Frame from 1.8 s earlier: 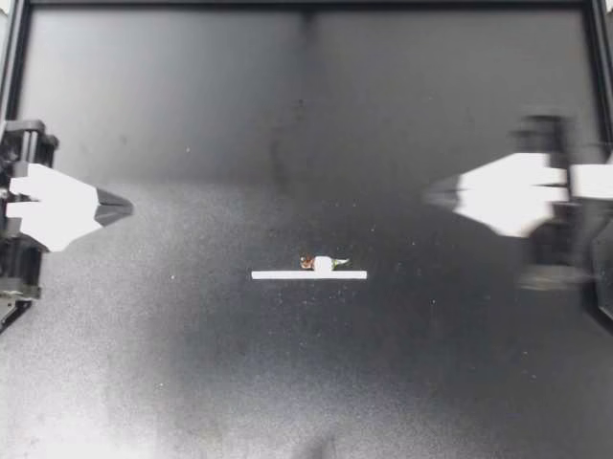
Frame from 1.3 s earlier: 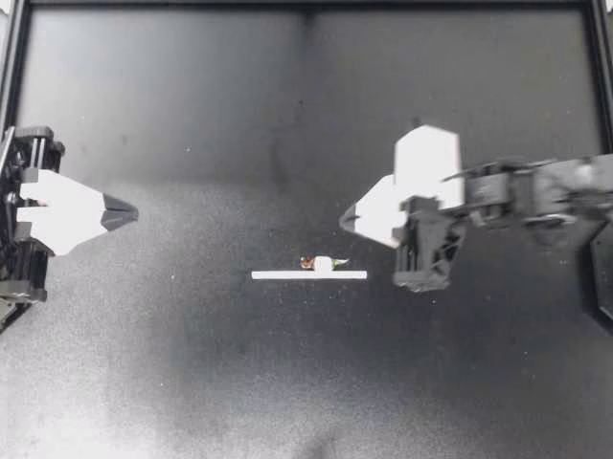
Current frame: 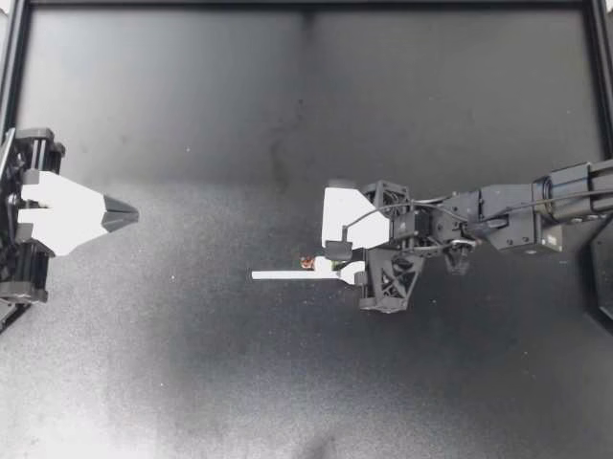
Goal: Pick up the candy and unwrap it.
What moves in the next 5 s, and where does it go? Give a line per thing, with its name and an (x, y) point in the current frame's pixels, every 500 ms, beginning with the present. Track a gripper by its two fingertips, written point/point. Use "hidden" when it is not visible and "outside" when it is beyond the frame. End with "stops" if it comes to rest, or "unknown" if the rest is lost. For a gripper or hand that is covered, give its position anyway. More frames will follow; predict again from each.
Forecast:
wrapped candy: (324, 263) (324, 263) (306, 237) (293, 235) (285, 235) (277, 235) (278, 232) (280, 229) (283, 225) (286, 224) (288, 222)
robot's left gripper: (122, 212)/(122, 216) (124, 214)/(124, 218) (174, 215)/(173, 241) (222, 201)/(221, 254) (237, 201)/(236, 254) (247, 204)/(245, 255) (248, 227)/(248, 229) (242, 224)/(242, 224) (249, 223)/(249, 223) stops
robot's right gripper: (343, 275)/(345, 236) (343, 258)/(343, 258) (334, 233)/(334, 233) (320, 234)/(320, 234) (305, 233)/(305, 233) (305, 234)/(305, 234) (305, 235)/(305, 235) (320, 230)/(320, 230) (309, 221)/(309, 221) (332, 222)/(332, 222) (323, 221)/(323, 221)

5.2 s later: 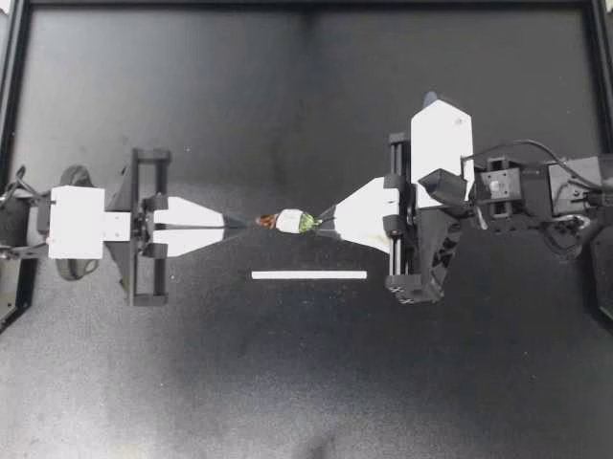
wrapped candy: (289, 222) (290, 224) (290, 225) (295, 225) (299, 226) (297, 228) (293, 232) (290, 236) (287, 240) stops
robot's left gripper: (233, 227)/(233, 227) (235, 203)/(235, 247) (251, 193)/(252, 243) (259, 219)/(259, 220) (257, 215)/(257, 215) (251, 219)/(251, 219) (257, 226)/(257, 226) (250, 226)/(250, 227) (247, 229)/(247, 230) stops
robot's right gripper: (324, 222)/(324, 222) (326, 220)/(326, 220) (323, 225)/(323, 225) (326, 232)/(326, 232) (334, 230)/(334, 230) (331, 231)/(331, 231) (320, 229)/(320, 227) (318, 260)/(324, 201) (301, 253)/(305, 193) (288, 258)/(293, 200) (291, 237)/(292, 223)

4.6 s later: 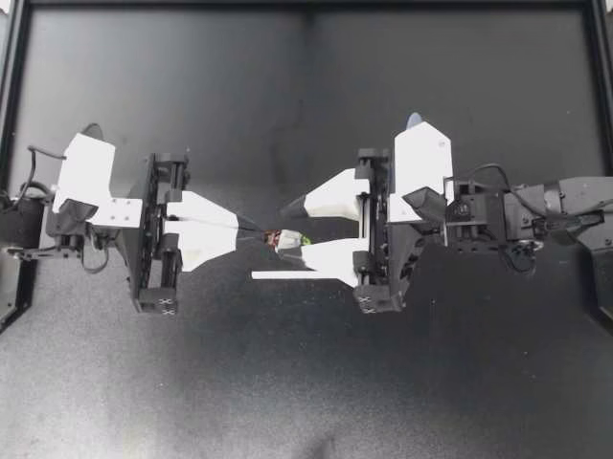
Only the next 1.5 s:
robot's left gripper: (249, 232)/(249, 232) (249, 232)/(249, 232) (248, 222)/(247, 246) (270, 204)/(271, 259)
robot's right gripper: (288, 258)/(293, 201) (292, 233)/(292, 226) stops

